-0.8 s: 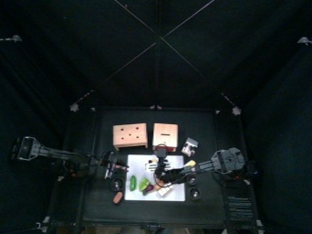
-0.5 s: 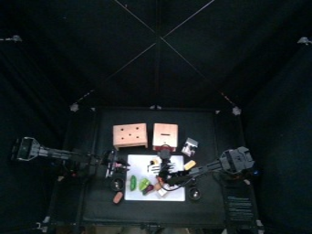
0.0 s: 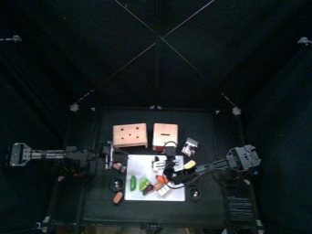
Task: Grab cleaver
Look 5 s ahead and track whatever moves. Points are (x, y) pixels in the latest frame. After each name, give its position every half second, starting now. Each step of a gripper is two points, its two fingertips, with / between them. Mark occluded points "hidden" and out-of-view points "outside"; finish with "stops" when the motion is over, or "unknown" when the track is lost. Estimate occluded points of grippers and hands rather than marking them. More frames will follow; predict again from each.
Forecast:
robot's right gripper: (155, 158)/(166, 157) (160, 152)/(171, 150) (170, 147)/(182, 147) (174, 148)/(186, 148) (179, 146)/(189, 148) (179, 143)/(189, 145) (182, 144)/(189, 146) (185, 146)/(190, 147) (186, 145)/(189, 146) (185, 146)/(189, 147) (184, 147)/(188, 148)

